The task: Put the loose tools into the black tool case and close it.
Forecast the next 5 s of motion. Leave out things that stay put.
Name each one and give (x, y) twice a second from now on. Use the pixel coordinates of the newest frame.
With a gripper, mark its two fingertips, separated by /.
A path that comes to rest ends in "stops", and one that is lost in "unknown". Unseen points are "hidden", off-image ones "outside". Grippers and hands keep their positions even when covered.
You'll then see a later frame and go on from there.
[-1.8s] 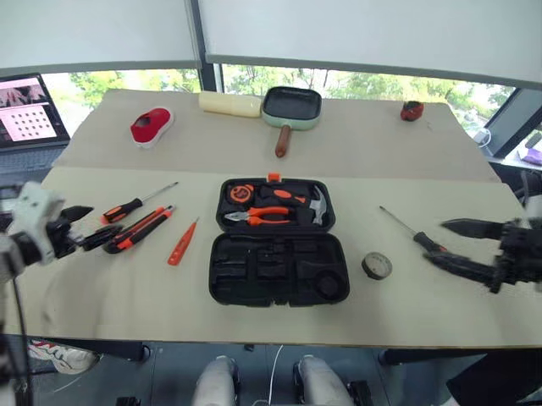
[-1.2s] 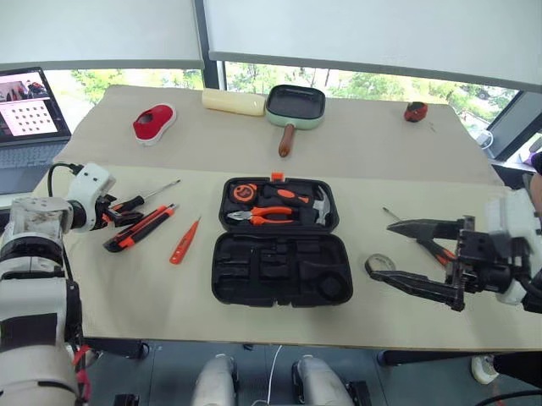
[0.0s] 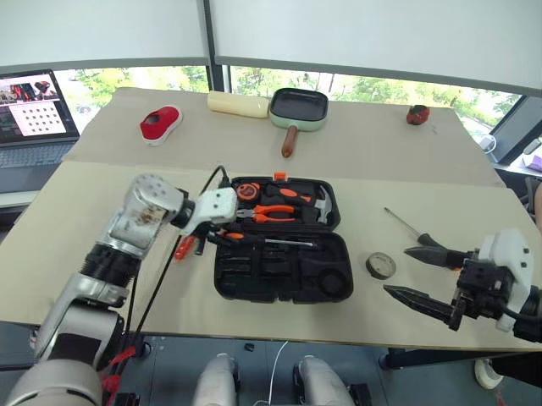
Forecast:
large black and orange screwdriver: (424, 239) (430, 242) (430, 242) (430, 242) (430, 242) (430, 242) (430, 242) (422, 239) (426, 240) (359, 240) (292, 240)
left gripper: (251, 239)/(247, 244) (257, 239)/(254, 245) (269, 223)/(267, 237) (268, 236)/(265, 244) (278, 237)/(276, 243) (285, 239)/(282, 245) (285, 239)/(281, 244) (281, 227)/(269, 267) (283, 232)/(274, 276) (262, 239)/(254, 283) (240, 246)/(235, 290)
right gripper: (403, 251)/(383, 287) (403, 253)/(380, 287) (399, 252)/(376, 286) (396, 249)/(373, 284) (395, 250)/(371, 283) (395, 249)/(371, 282) (406, 257)/(380, 288) (507, 265)/(470, 278) (444, 248)/(422, 259) (379, 242)/(370, 254) (313, 237)/(318, 249)

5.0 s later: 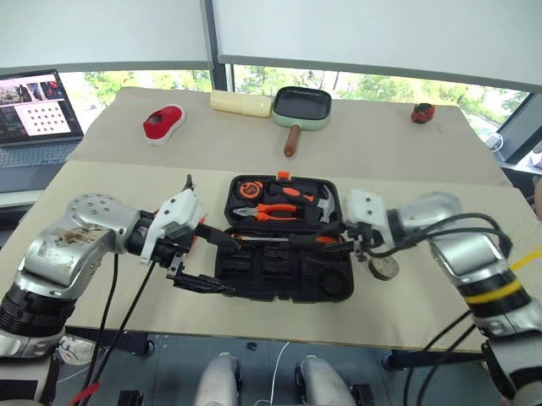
large black and orange screwdriver: (292, 240) (298, 250) (302, 250) (301, 251) (300, 252) stops
orange voltage tester pen: (191, 237) (193, 235) (193, 235) hidden hidden hidden (190, 237) (192, 236) (188, 237) (186, 237) (179, 235)
left gripper: (240, 246)/(235, 290) (242, 242)/(239, 284) (243, 240)/(240, 283) (246, 236)/(242, 278) (247, 234)/(243, 276) (245, 232)/(242, 273) (134, 267)/(157, 293) (138, 243)/(167, 264) (165, 233)/(187, 248) (175, 233)/(187, 244) (177, 232)/(182, 239)
right gripper: (313, 237)/(318, 249) (318, 244)/(321, 256) (322, 245)/(325, 258) (312, 231)/(309, 251) (300, 237)/(298, 250) (293, 245)/(295, 252) (302, 225)/(301, 256) (302, 220)/(298, 261) (304, 227)/(296, 271) (307, 230)/(294, 272) (313, 237)/(297, 277)

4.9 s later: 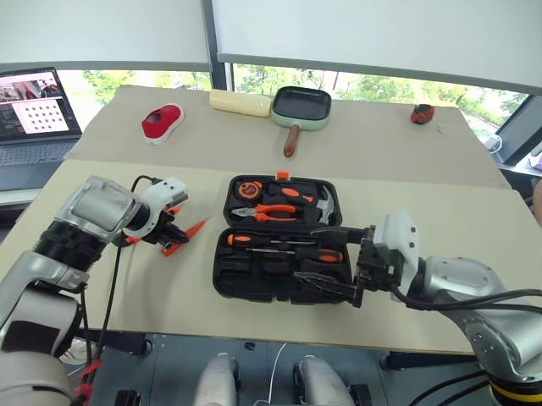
orange voltage tester pen: (185, 237) (235, 228) (257, 249) (257, 256) stops
left gripper: (183, 233)/(188, 241) (229, 224)/(227, 234) (252, 244)/(252, 255) (252, 251)/(251, 261) (255, 246)/(249, 268) (254, 240)/(250, 254) (257, 240)/(255, 245) (261, 247)/(258, 252) stops
right gripper: (310, 232)/(293, 273) (339, 259)/(324, 298) (342, 261)/(325, 296) (346, 255)/(325, 288) (343, 254)/(323, 287) (343, 250)/(324, 284) (344, 246)/(325, 280) (345, 244)/(326, 278) (343, 243)/(323, 277) (335, 240)/(318, 274) (330, 243)/(314, 277)

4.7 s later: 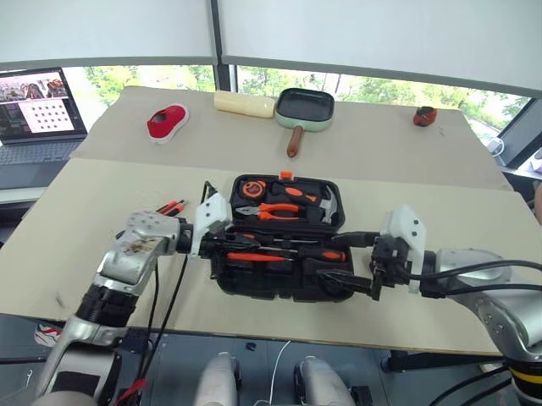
orange and black utility knife: (151, 222) (151, 222) (149, 224) (152, 222) (150, 222) (150, 222) (189, 217) (274, 255) (268, 277) stops
left gripper: (260, 243)/(258, 248) (261, 250)/(258, 255) (212, 261)/(219, 269) (100, 274)/(130, 289) (114, 213)/(140, 235) (147, 208)/(160, 224) (191, 208)/(195, 223) (272, 247)/(269, 265) (266, 271)/(265, 287) (269, 265)/(268, 287) (275, 247)/(273, 281)
right gripper: (331, 239)/(316, 271) (329, 246)/(313, 281) (320, 241)/(307, 278) (295, 230)/(290, 272) (292, 230)/(286, 274) (302, 233)/(290, 278) (313, 242)/(299, 284) (318, 248)/(301, 289) (324, 246)/(306, 286) (337, 257)/(318, 296) (335, 258)/(317, 298)

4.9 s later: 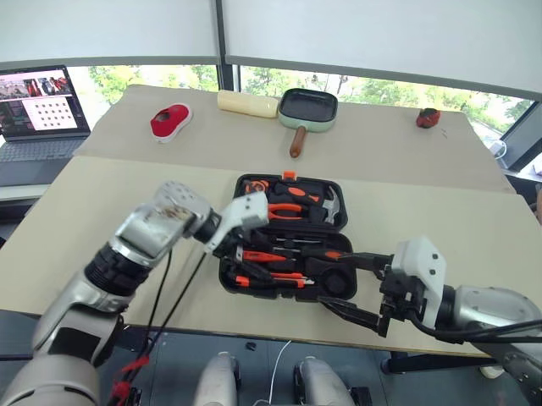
black tape roll: (386, 268) (386, 268) (386, 268) (386, 268) (389, 271) (389, 271) (384, 268) hidden (384, 271) (370, 275) (354, 279)
left gripper: (276, 244)/(274, 281) (271, 258)/(269, 280) (266, 272)/(263, 278) (265, 271)/(263, 277) (272, 280)/(268, 286) (263, 221)/(258, 242) (258, 218)/(252, 252) (257, 222)/(252, 263) (259, 221)/(254, 264) (257, 225)/(251, 267) (255, 230)/(248, 271)
right gripper: (335, 258)/(317, 298) (335, 260)/(317, 300) (334, 261)/(318, 303) (335, 264)/(318, 304) (335, 264)/(318, 304) (404, 273)/(379, 307) (422, 263)/(396, 289) (392, 262)/(371, 282) (377, 266)/(368, 276) (367, 264)/(361, 280) (357, 259)/(350, 287)

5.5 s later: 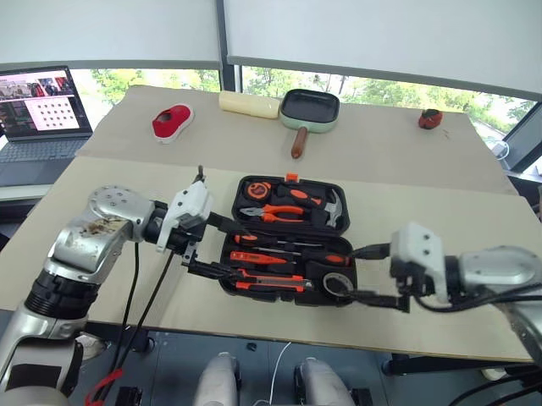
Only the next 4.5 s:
small black and orange screwdriver: (278, 242) (278, 242) (278, 242) (277, 242) (277, 248) (269, 271) (268, 272) (268, 272) (273, 265) (278, 228)
large black and orange screwdriver: (302, 255) (302, 255) (302, 255) (301, 255) (302, 261) (296, 283) (296, 284) (296, 286) (301, 277) (303, 241)
orange voltage tester pen: (263, 259) (263, 259) (263, 259) (261, 259) (262, 266) (253, 290) (253, 292) (252, 295) (258, 286) (264, 246)
orange and black utility knife: (270, 282) (270, 282) (270, 282) (270, 282) (272, 290) (266, 315) (265, 319) (264, 322) (272, 312) (275, 270)
black tape roll: (337, 284) (337, 285) (338, 286) (337, 286) (342, 292) (342, 315) (340, 318) (338, 321) (343, 309) (340, 271)
black tool case: (289, 241) (289, 241) (289, 241) (288, 241) (290, 247) (284, 269) (283, 270) (282, 271) (287, 260) (293, 213)
left gripper: (252, 235)/(244, 275) (238, 232)/(234, 271) (223, 232)/(223, 269) (216, 235)/(218, 255) (225, 256)/(224, 263) (214, 282)/(213, 289) (227, 258)/(226, 263) (240, 233)/(239, 238) (234, 216)/(233, 221) (235, 172)/(234, 178)
right gripper: (347, 255)/(340, 293) (355, 255)/(349, 279) (359, 258)/(358, 267) (368, 254)/(368, 258) (355, 264)/(355, 270) (355, 290)/(355, 298) (344, 262)/(344, 269) (333, 234)/(333, 239) (338, 219)/(338, 224) (351, 185)/(351, 191)

